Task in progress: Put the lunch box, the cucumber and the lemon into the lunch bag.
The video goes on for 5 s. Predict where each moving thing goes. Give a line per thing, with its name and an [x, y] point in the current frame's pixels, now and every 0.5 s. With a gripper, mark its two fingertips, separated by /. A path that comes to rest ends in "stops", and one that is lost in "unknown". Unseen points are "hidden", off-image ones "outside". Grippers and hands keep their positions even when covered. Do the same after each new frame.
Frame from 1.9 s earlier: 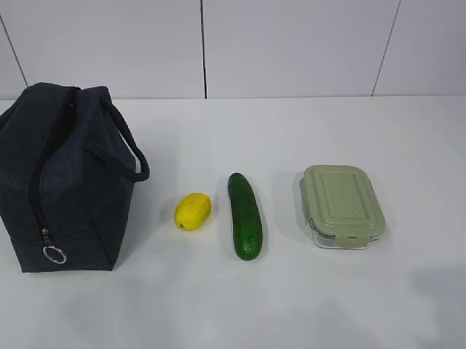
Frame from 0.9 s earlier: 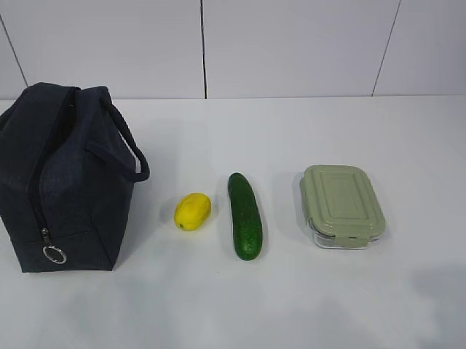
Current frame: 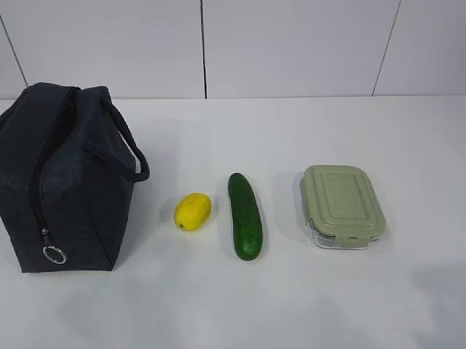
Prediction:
robot's right gripper: outside outside [397, 193]/[418, 196] [420, 172]/[435, 185] [400, 184]/[417, 199] [378, 187]/[394, 202] [371, 191]/[386, 204] [367, 191]/[381, 204] [361, 196]/[374, 209] [358, 197]/[371, 211] [357, 194]/[369, 208]

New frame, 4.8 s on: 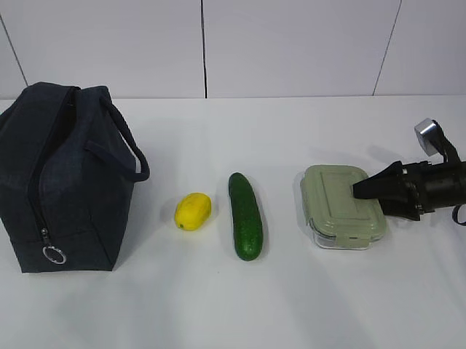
navy lunch bag: [68, 179] [68, 179] [68, 179] [68, 179] [68, 179] [68, 179] [68, 179] [67, 180] [64, 178] [49, 165] [46, 163]
green-lidded lunch box: [342, 207] [338, 207] [334, 208] [330, 209] [329, 212] [328, 215] [328, 216] [328, 216] [328, 216] [327, 214] [326, 208]
robot's left gripper: outside outside outside outside outside outside outside outside outside/[12, 172] outside outside
robot's right gripper: [358, 194]/[370, 207] [350, 196]/[362, 209] [342, 198]/[354, 211] [343, 200]/[351, 210] [344, 202]/[350, 210] [344, 202]/[350, 210] [344, 202]/[350, 210] [344, 202]/[350, 211] [344, 202]/[350, 211] [344, 201]/[350, 211] [343, 197]/[350, 208]

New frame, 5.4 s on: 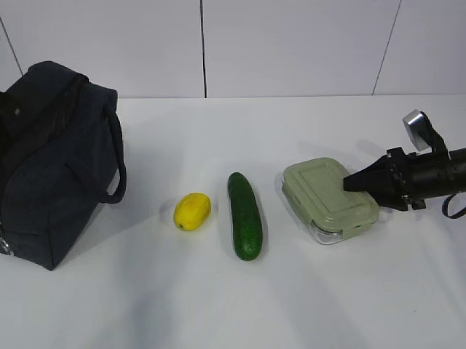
navy lunch bag: [53, 166] [54, 170] [54, 170] [61, 173] [77, 168] [91, 160] [105, 161] [113, 151] [111, 147] [106, 153] [106, 166]
green-lidded lunch box: [330, 200] [331, 186] [303, 168] [262, 117] [224, 95] [203, 102] [198, 103] [198, 107] [197, 126] [182, 134] [167, 137]
robot's left gripper: [3, 146]/[5, 146] [1, 150]/[3, 150] [1, 150]/[3, 150] [16, 153]/[17, 153] [42, 150]/[44, 150] [60, 132]/[61, 132] [81, 148]/[83, 148] [95, 119]/[96, 119] [111, 123]/[113, 123] [112, 127]/[113, 127] [109, 131]/[111, 131]
robot's right gripper: [347, 186]/[355, 197] [348, 172]/[356, 184] [321, 154]/[329, 166] [284, 96]/[292, 109] [242, 78]/[251, 93] [224, 83]/[233, 98] [221, 84]/[231, 98] [221, 84]/[231, 98] [221, 105]/[230, 118] [200, 116]/[210, 129] [179, 119]/[188, 132]

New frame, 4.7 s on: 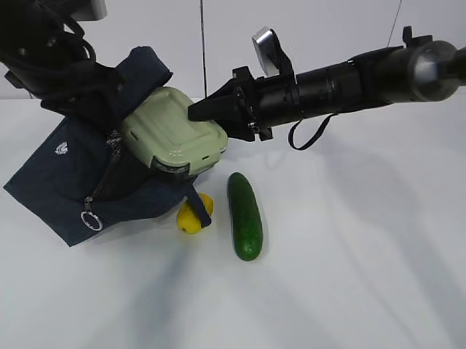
navy lunch bag: [104, 156] [108, 171] [112, 182] [114, 185] [111, 185] [110, 188] [115, 187] [121, 183] [125, 182] [128, 178] [133, 175]
green-lidded lunch box: [173, 132] [163, 139] [149, 150] [136, 164] [126, 177] [122, 185] [124, 189] [125, 190] [127, 188] [131, 186] [135, 185]
yellow lemon: [195, 213] [196, 215] [195, 215] [190, 218] [176, 223] hidden hidden hidden hidden hidden hidden
robot's left gripper: [111, 128]/[113, 128] [112, 137]/[114, 137] [126, 144]/[127, 144] [133, 143]/[135, 143] [137, 138]/[138, 138] [143, 148]/[145, 148] [143, 149]/[145, 149] [144, 149]/[145, 149] [145, 149]/[146, 149] [146, 146]/[148, 146] [145, 144]/[146, 144]
robot's right gripper: [193, 114]/[202, 127] [172, 123]/[182, 135] [169, 127]/[179, 138] [152, 142]/[164, 152] [131, 170]/[144, 179] [131, 179]/[144, 186] [129, 184]/[146, 193] [180, 144]/[193, 158] [234, 115]/[251, 124] [266, 152]/[290, 151] [249, 189]/[276, 184]

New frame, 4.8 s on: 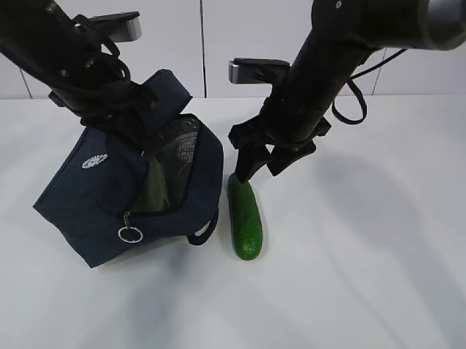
navy lunch bag: [133, 175] [133, 175] [133, 175] [133, 175] [133, 175] [134, 175] [139, 173] [139, 170] [134, 165] [128, 160] [116, 157]
green-lidded lunch box: [135, 185] [135, 185] [135, 185] [135, 185] [135, 185] [136, 185] [141, 185] [141, 182] [136, 177] [131, 171] [125, 169]
green cucumber: [245, 216] [245, 216] [245, 216] [256, 181] [242, 151] [211, 154] [184, 153] [166, 148] [151, 147] [136, 145] [121, 146]
robot's left gripper: [146, 143]/[147, 143] [144, 144]/[145, 144] [144, 144]/[145, 144] [144, 144]/[145, 144] [144, 144]/[145, 144] [145, 144]/[146, 144] [148, 143]/[149, 144] [150, 143]/[151, 143] [150, 143]/[152, 143] [121, 123]/[122, 123] [88, 119]/[89, 119]
robot's right gripper: [245, 176]/[272, 171] [245, 195]/[272, 191] [233, 219]/[260, 219] [240, 205]/[260, 204] [246, 158]/[266, 159] [201, 160]/[220, 168] [168, 154]/[183, 165] [161, 137]/[180, 151] [161, 133]/[180, 149] [198, 118]/[219, 130] [229, 149]/[253, 154]

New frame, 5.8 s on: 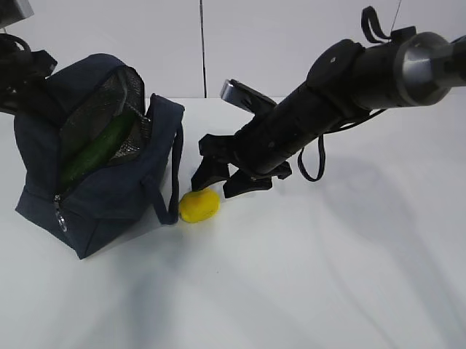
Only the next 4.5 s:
yellow lemon: [199, 206] [199, 206] [198, 205] [197, 205] [195, 205] [196, 205] [213, 169] [208, 118] [167, 101] [119, 125]
robot's right gripper: [196, 185]/[223, 191] [196, 183]/[222, 192] [190, 186]/[215, 198] [189, 191]/[213, 205] [187, 195]/[210, 211] [190, 197]/[207, 207] [206, 170]/[224, 179] [208, 107]/[226, 118] [154, 90]/[172, 103] [129, 76]/[154, 95]

